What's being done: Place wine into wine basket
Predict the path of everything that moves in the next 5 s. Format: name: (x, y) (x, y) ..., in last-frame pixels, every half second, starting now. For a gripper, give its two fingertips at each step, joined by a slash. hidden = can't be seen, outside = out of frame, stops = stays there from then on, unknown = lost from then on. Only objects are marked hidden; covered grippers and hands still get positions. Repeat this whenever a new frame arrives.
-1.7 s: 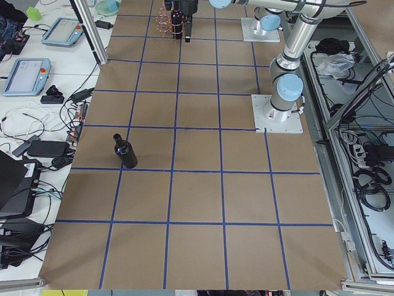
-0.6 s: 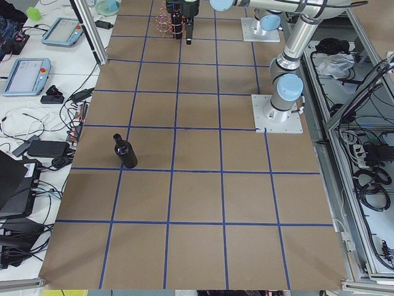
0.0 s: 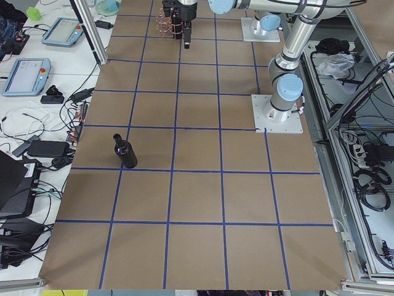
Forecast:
robot's left gripper: (187, 49)/(186, 37) (184, 53)/(183, 41) (168, 72)/(167, 58) (147, 109)/(149, 92) (131, 135)/(134, 117) (123, 145)/(126, 127) (120, 149)/(122, 131) (117, 147)/(119, 128) (115, 146)/(118, 132) (116, 145)/(117, 137) (118, 143)/(119, 137)

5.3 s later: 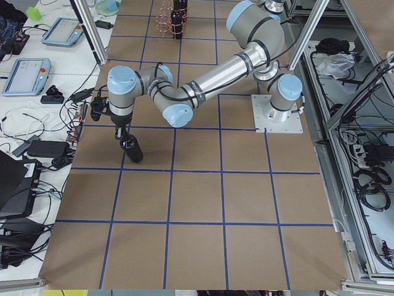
dark wine bottle: (130, 146) (140, 124) (150, 101) (159, 82) (169, 78) (179, 74) (183, 73) stops
robot's left gripper: (121, 137)/(122, 131) (128, 111)/(128, 105) (139, 86)/(139, 81) (155, 67)/(155, 62) (167, 58)/(166, 54) (177, 60)/(177, 56) (179, 59)/(179, 55) (180, 60)/(179, 56) (181, 60)/(180, 49) (176, 51)/(175, 39) (169, 68)/(166, 55)

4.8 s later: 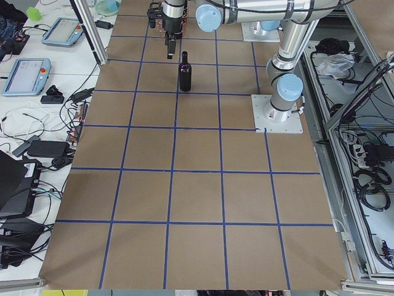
robot's left gripper: (170, 58)/(168, 45) (170, 80)/(166, 66) (175, 96)/(171, 81) (177, 99)/(173, 83) stops
robot's right gripper: outside outside (190, 3)/outside (192, 36)/(195, 27) (196, 51)/(199, 42) (192, 62)/(195, 53) (191, 63)/(194, 54) (190, 62)/(192, 56) (189, 62)/(190, 56) stops

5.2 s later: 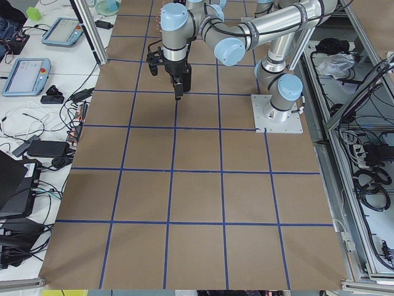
dark wine bottle: (185, 74) (184, 72) (184, 63) (186, 36) (189, 13) hidden hidden hidden hidden hidden hidden
robot's left gripper: (178, 99)/(174, 84) (178, 99)/(173, 83) (178, 96)/(174, 81) (177, 82)/(174, 67) (175, 60)/(174, 46) (177, 53)/(177, 40) stops
robot's right gripper: (188, 62)/(189, 58) (188, 62)/(189, 58) (186, 47)/(187, 44) (188, 13)/(188, 10) outside outside outside outside outside outside outside

